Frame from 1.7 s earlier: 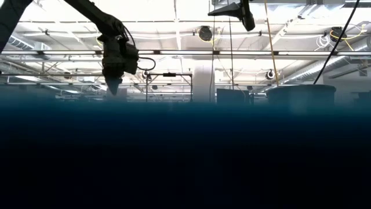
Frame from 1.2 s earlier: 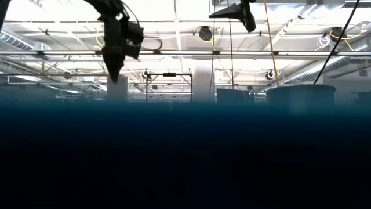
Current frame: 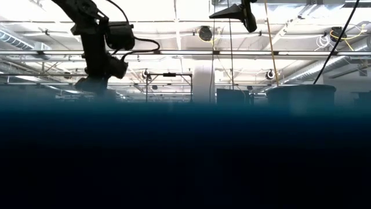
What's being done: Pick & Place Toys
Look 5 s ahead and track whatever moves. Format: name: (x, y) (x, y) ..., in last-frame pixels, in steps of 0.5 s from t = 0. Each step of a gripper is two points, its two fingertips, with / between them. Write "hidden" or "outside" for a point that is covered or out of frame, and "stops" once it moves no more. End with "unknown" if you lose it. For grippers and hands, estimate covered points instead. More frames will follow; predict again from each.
robot's left gripper: (105, 94)/(104, 96) (112, 99)/(111, 101) (115, 100)/(113, 103) (114, 99)/(111, 105) (134, 67)/(137, 68) (142, 16)/outside (110, 48)/(113, 37) (82, 95)/(90, 93) (103, 97)/(108, 95) (102, 109)/(107, 106) (101, 120)/(105, 123)
robot's right gripper: (203, 0)/(209, 18) (203, 1)/(209, 18) (203, 1)/(209, 18) (203, 1)/(209, 18) (203, 1)/(210, 18) outside/(209, 16) outside/(205, 10) outside/(202, 17) stops

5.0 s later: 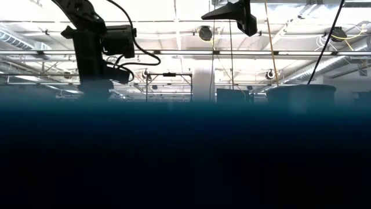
robot's left gripper: (101, 120)/(105, 123) (106, 125)/(110, 127) (105, 126)/(110, 126) (112, 124)/(121, 124) (107, 133)/(118, 133) (109, 133)/(115, 133) (117, 114)/(122, 110) (163, 23)/(163, 6) outside outside outside
robot's right gripper: outside/(202, 18) outside/(203, 19) (195, 2)/(202, 23) (195, 2)/(202, 23) (195, 2)/(202, 23) (195, 2)/(202, 23) (195, 2)/(202, 23) outside outside outside outside

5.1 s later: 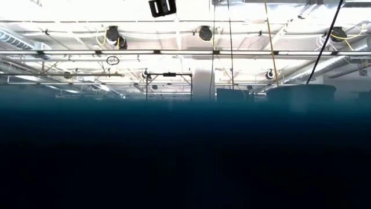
blue toy: hidden hidden hidden hidden hidden hidden hidden hidden hidden (207, 12) (225, 61)
robot's right gripper: outside outside outside outside outside outside outside outside outside (212, 5)/(216, 11) (231, 63)/(235, 66)

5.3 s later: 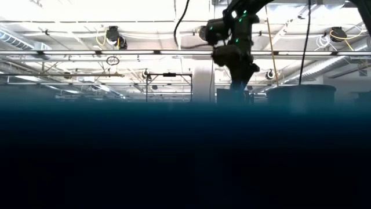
robot's left gripper: outside outside outside outside outside (140, 10)/(139, 0) (130, 11)/outside (128, 9)/outside (122, 3)/outside (99, 28)/(98, 18) (84, 42)/(79, 28)
robot's right gripper: (240, 86)/(243, 87) (241, 96)/(246, 96) (246, 104)/(251, 104) (245, 106)/(251, 107) (226, 94)/(236, 99) (161, 17)/(165, 31) outside/(154, 9) (153, 17)/(156, 31) (165, 29)/(170, 39) (172, 1)/(175, 14) outside

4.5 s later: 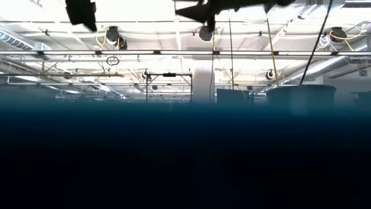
robot's left gripper: (99, 28)/(98, 18) (84, 42)/(79, 28) (97, 16)/outside (86, 46)/(75, 26) (79, 95)/(36, 79) (86, 133)/(33, 131) (91, 139)/(52, 140) (92, 125)/(58, 120) (87, 127)/(52, 126) (77, 139)/(42, 140) (68, 141)/(54, 142)
robot's right gripper: (172, 1)/(175, 14) outside outside outside outside outside outside outside stops

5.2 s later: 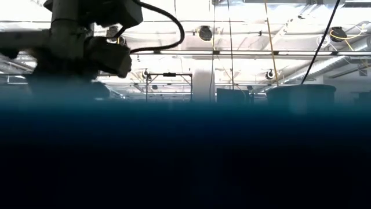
orange toy brick: hidden (129, 34) (143, 25) (150, 18) (149, 10) (149, 9) (149, 7) (150, 4) (167, 1) (204, 23) (230, 71)
robot's left gripper: (67, 137)/(55, 135) (113, 65)/(111, 55) (138, 34)/(138, 19) (147, 27)/(145, 10) (146, 19)/(143, 1) (146, 19)/(144, 1) (146, 21)/(143, 1) (150, 5)/outside outside outside outside
robot's right gripper: outside outside outside outside/(164, 4) outside/(164, 16) outside/(159, 21) outside/(159, 16) outside/(159, 3) outside (206, 10)/(211, 16) (227, 68)/(233, 71)

